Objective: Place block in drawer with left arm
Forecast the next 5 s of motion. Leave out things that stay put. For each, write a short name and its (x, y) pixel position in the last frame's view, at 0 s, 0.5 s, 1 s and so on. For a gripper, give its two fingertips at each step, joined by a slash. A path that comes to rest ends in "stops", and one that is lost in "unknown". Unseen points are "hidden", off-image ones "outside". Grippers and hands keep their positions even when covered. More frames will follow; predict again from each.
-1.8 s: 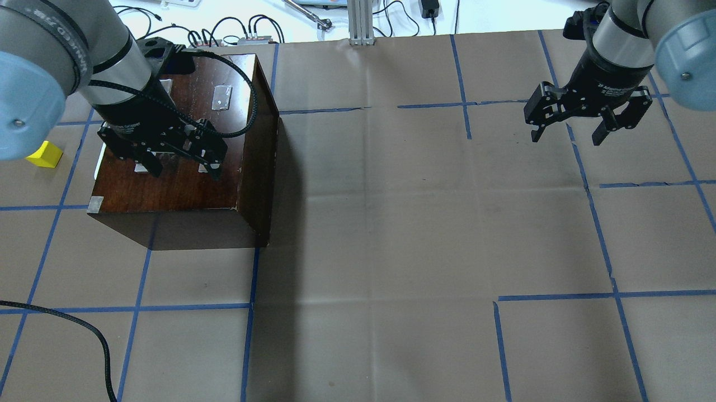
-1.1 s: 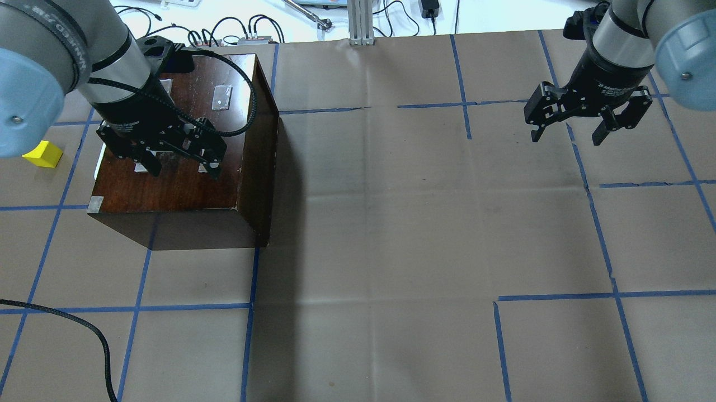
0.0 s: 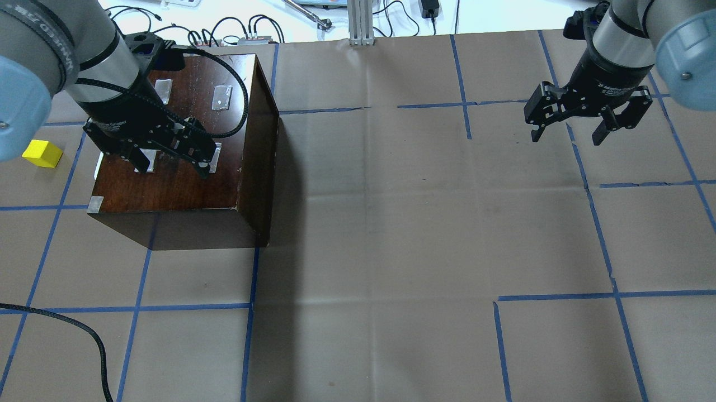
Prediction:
robot's left gripper: (150, 168)/(205, 172) (121, 163)/(175, 167) (35, 172)/(88, 169) (4, 171)/(51, 167) (22, 158)/(62, 153) (45, 147)/(80, 141) (65, 145)/(98, 139) (75, 146)/(106, 139) (79, 148)/(110, 141) (82, 150)/(112, 144) (69, 153)/(102, 148)

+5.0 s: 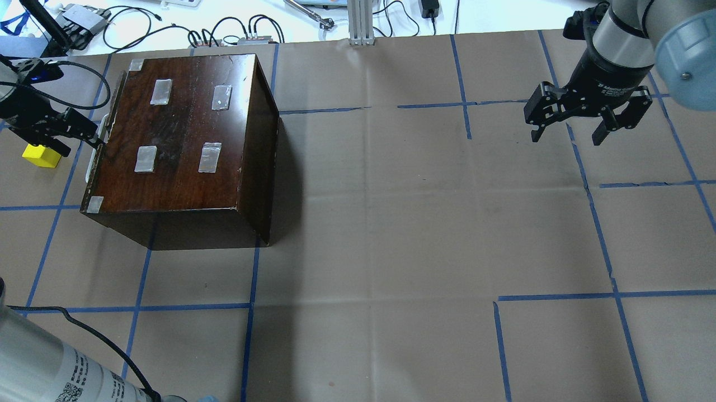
light wooden drawer: (157, 150) (143, 150) (130, 151) (120, 151) (111, 152) (105, 152) (99, 151) stops
robot's left gripper: (70, 153)/(103, 148) (51, 153)/(86, 151) (41, 155)/(76, 154) (32, 158)/(67, 158) (25, 157)/(59, 158) (18, 156)/(52, 157) (9, 154)/(44, 156) outside/(30, 151) outside/(22, 143) outside/(25, 150) (10, 153)/(41, 154)

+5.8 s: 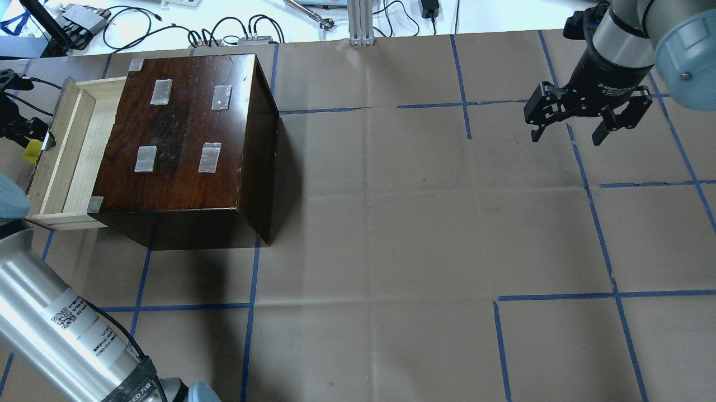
yellow block: (43, 154) (38, 153) (23, 155) hidden (9, 117) (74, 122) (87, 138) (89, 142) (92, 146) stops
robot's left gripper: (28, 146)/(57, 148) (38, 148)/(60, 150) (20, 148)/(37, 151) outside (14, 113)/(40, 110) (74, 122)/(97, 120) (85, 135)/(108, 132) (87, 138)/(109, 136) (83, 138)/(111, 135) (67, 128)/(103, 124) (36, 101)/(82, 97)

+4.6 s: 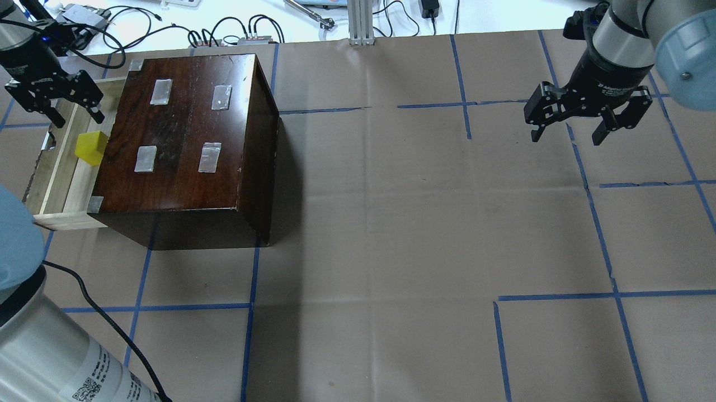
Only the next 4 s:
robot's left gripper: (63, 125)/(100, 121) (37, 99)/(84, 95) (112, 108)/(160, 103) (152, 129)/(204, 121) (146, 145)/(200, 139) (155, 141)/(209, 139) (167, 142)/(220, 142) stops

